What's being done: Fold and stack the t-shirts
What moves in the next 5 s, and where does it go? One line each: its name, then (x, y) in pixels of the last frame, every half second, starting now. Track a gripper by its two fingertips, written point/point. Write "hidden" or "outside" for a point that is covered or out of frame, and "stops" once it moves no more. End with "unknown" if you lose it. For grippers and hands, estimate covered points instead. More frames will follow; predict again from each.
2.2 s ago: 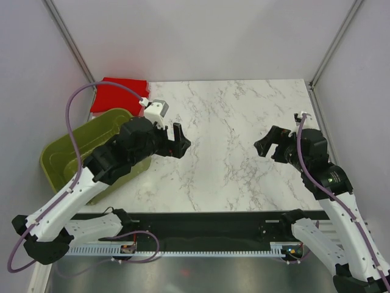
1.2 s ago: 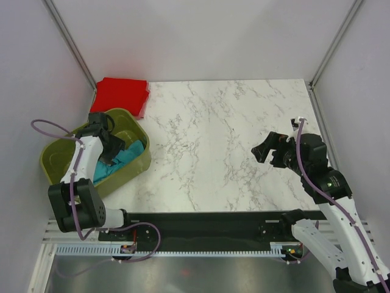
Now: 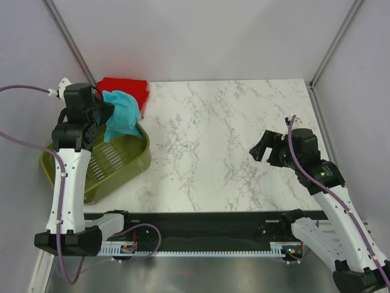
teal t-shirt: (121, 115) (179, 101) (238, 152) (238, 153) (238, 153) (238, 153) (238, 153) (240, 131) (242, 106) (247, 100) (267, 94)
robot's left gripper: (111, 105)/(111, 105) (192, 66)/(192, 65) (196, 157)/(207, 156) (205, 152)/(214, 150) (206, 178)/(215, 178) (212, 175)/(212, 175) (210, 178)/(210, 178) (197, 87)/(197, 87) (190, 74)/(190, 74) (209, 36)/(209, 36) (218, 60)/(218, 60)
robot's right gripper: (250, 151)/(269, 155) (253, 142)/(272, 146) (259, 149)/(278, 157) (269, 138)/(281, 145) (257, 158)/(268, 164) (240, 167)/(251, 170) (241, 172)/(246, 174) (302, 78)/(302, 78) (319, 72)/(319, 72) (322, 44)/(322, 44) (352, 46)/(352, 46)

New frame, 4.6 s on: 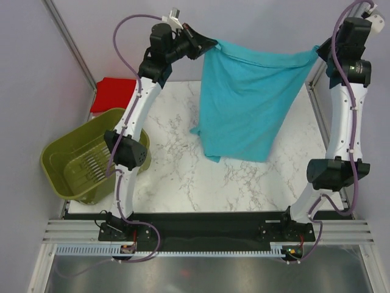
teal t-shirt: (249, 97) (273, 92) (249, 127) (243, 126) (243, 128) (243, 128) (243, 128) (243, 128) (243, 129) (239, 133) (237, 133)
robot's left gripper: (217, 41)/(217, 41) (205, 73)/(205, 73) (194, 124)/(194, 124) (187, 106)/(193, 103) (214, 148)/(222, 148) (228, 187)/(237, 191) (237, 190)/(245, 193) (238, 189)/(243, 191) (230, 188)/(234, 190) (206, 182)/(215, 185) (208, 184)/(214, 190)
robot's right gripper: (327, 45)/(327, 45) (344, 75)/(344, 75) (263, 172)/(263, 172) (218, 160)/(229, 163) (283, 120)/(292, 129) (285, 107)/(292, 113) (275, 104)/(284, 107) (274, 109)/(282, 111) (278, 112)/(278, 112) (272, 129)/(272, 129) (275, 134)/(275, 134)

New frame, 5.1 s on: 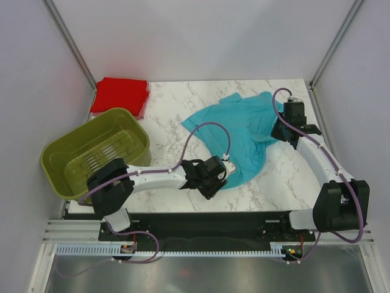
teal t-shirt: (238, 133) (238, 133) (238, 133) (238, 133) (243, 134) (290, 152) (299, 150) (258, 122) (254, 84) (263, 94) (256, 133)
robot's left gripper: (208, 188)/(213, 195) (209, 185)/(213, 190) (214, 182)/(218, 189) (211, 183)/(215, 189) (210, 182)/(210, 182) (217, 98)/(217, 98) (199, 99)/(199, 99) (186, 71)/(186, 71) (172, 62)/(172, 62) (156, 61)/(156, 61) (143, 74)/(143, 74)
robot's right gripper: (273, 134)/(273, 134) (271, 132)/(271, 132) (272, 132)/(272, 132) (272, 131)/(272, 131) (276, 125)/(276, 125) (367, 60)/(367, 60) outside (321, 45)/(321, 45) (335, 23)/(335, 23) outside outside

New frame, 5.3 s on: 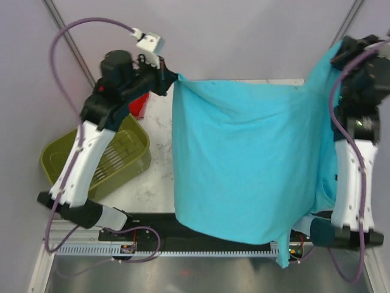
teal t-shirt: (252, 156) (233, 144) (231, 136) (229, 118) (236, 91) (249, 136) (235, 153) (229, 152) (228, 149) (228, 144) (228, 142)
robot's left gripper: (177, 75)/(177, 75) (180, 98)/(180, 98) (173, 91)/(173, 91) (168, 76)/(168, 76) (144, 52)/(144, 52) (133, 68)/(133, 68) (174, 90)/(174, 90) (169, 107)/(169, 107) (168, 101)/(168, 101) (168, 90)/(168, 90) (168, 95)/(168, 95)
robot's right gripper: (349, 36)/(349, 36) (271, 75)/(271, 75) (259, 68)/(259, 68) (278, 49)/(278, 49) (349, 33)/(349, 33) outside (285, 82)/(285, 82) (258, 80)/(258, 80) (251, 80)/(251, 80) (261, 76)/(261, 76) (265, 77)/(265, 77)

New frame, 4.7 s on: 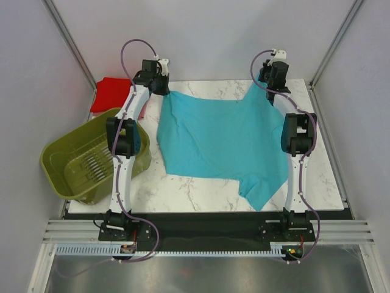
teal t-shirt: (228, 142) (229, 142) (229, 143) (229, 143) (229, 146) (230, 149) (230, 150) (230, 150) (230, 150) (232, 148) (238, 145)
robot's left gripper: (169, 92)/(169, 92) (166, 99)/(166, 99) (163, 97)/(163, 97) (164, 104)/(164, 104) (165, 116)/(165, 116) (163, 118)/(163, 118) (161, 120)/(161, 120) (159, 120)/(166, 125) (172, 112)/(179, 114) (171, 121)/(179, 122) (174, 116)/(182, 116)
robot's right gripper: (262, 70)/(262, 70) (269, 84)/(269, 84) (280, 82)/(280, 82) (283, 97)/(283, 97) (281, 115)/(281, 115) (283, 126)/(283, 126) (285, 129)/(285, 129) (282, 132)/(288, 135) (285, 121)/(290, 124) (288, 118)/(289, 118) (293, 109)/(293, 109)

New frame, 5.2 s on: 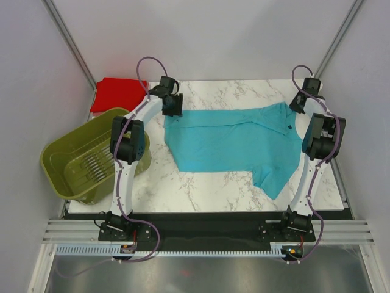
robot's left gripper: (174, 115)/(182, 116) (176, 116)/(184, 116) (177, 115)/(185, 115) (181, 121)/(189, 120) (180, 123)/(188, 123) (181, 123)/(189, 123) (182, 125)/(190, 125) (184, 126)/(192, 126) stops
robot's right gripper: (293, 109)/(294, 109) (287, 104)/(291, 106) (270, 107)/(278, 109) (259, 114)/(267, 114) (258, 116)/(262, 116) (260, 119)/(260, 119) (257, 118)/(261, 118) (259, 113)/(264, 113) (259, 115)/(260, 115) (259, 114)/(259, 114) (257, 124)/(257, 124)

